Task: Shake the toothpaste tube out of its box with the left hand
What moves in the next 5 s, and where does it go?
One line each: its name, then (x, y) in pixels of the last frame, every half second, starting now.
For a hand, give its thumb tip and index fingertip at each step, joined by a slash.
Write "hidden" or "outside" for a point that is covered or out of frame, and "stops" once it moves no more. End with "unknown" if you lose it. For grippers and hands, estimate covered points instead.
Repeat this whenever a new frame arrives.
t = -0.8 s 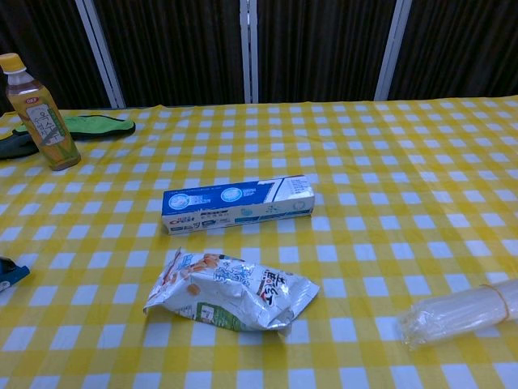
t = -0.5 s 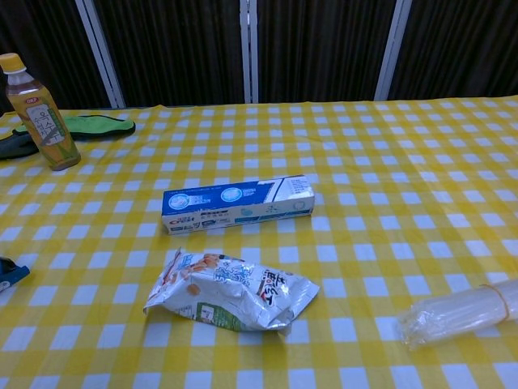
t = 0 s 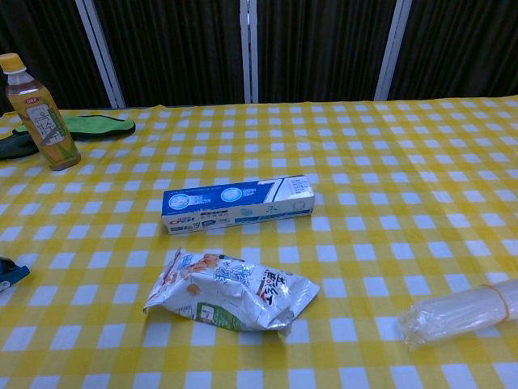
blue and white toothpaste box: (238, 204) (238, 204) (238, 204) (238, 204) (238, 204) (237, 201) (220, 172) (169, 115) (113, 54) (102, 27) (92, 77)
blue and white toothpaste tube: hidden hidden hidden hidden hidden hidden hidden hidden hidden (280, 221) (276, 248)
left robot hand: outside outside (53, 180)/(87, 102) (120, 204)/(147, 142) (178, 225)/(198, 177) (192, 228)/(209, 184) (175, 192)/(191, 153) (117, 128)/(143, 89) (50, 49)/(87, 19) (30, 15)/(67, 0) (29, 83)/(63, 48)

